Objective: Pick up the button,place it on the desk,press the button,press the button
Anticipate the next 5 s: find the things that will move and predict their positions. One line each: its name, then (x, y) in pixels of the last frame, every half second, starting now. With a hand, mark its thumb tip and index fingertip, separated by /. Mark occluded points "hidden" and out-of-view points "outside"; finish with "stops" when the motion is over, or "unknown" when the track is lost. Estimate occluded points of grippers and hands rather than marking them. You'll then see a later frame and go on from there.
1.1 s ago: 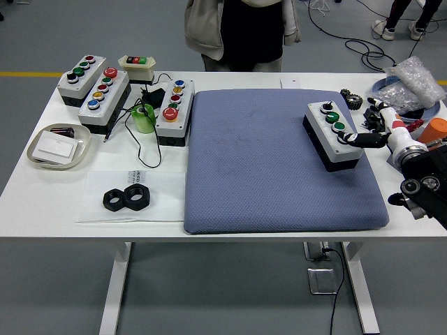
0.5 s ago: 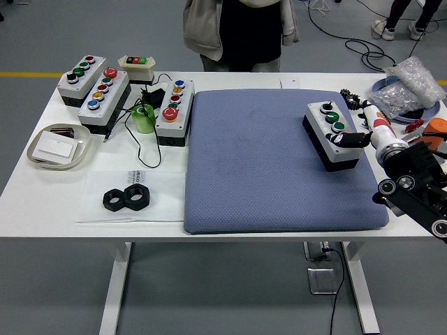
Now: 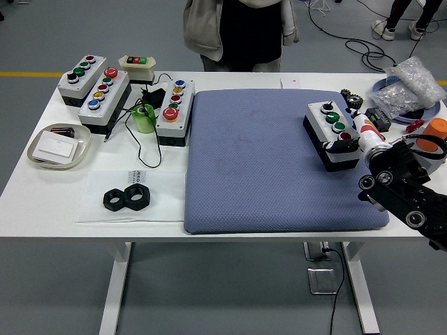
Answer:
grey four-button control box: (333, 135) (334, 136) (329, 136) (293, 148) (266, 162) (269, 170) (279, 170) (286, 169) stops
white and black robot hand: (321, 145)/(347, 110) (321, 148)/(348, 118) (324, 150)/(346, 122) (299, 161)/(307, 129) (281, 175)/(278, 142) (287, 182)/(276, 139) (296, 183)/(281, 132) (305, 174)/(291, 120) (319, 150)/(310, 96) (326, 166)/(311, 141) (324, 171)/(310, 155)

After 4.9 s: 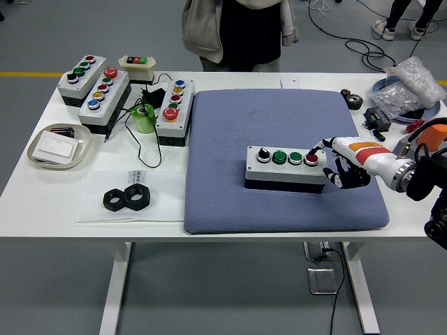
grey four-button control box: (286, 169) (286, 170) (286, 170) (286, 168) (286, 169) (286, 169) (285, 169) (286, 169) (286, 169) (286, 169) (299, 154)
white and black robot hand: (324, 170)/(309, 154) (324, 177)/(312, 158) (323, 176)/(310, 159) (321, 169)/(307, 153) (312, 163)/(298, 147) (308, 170)/(293, 155) (306, 174)/(292, 156) (310, 154)/(297, 132) (337, 97)/(339, 62) (390, 57)/(412, 22) (418, 69)/(434, 49)

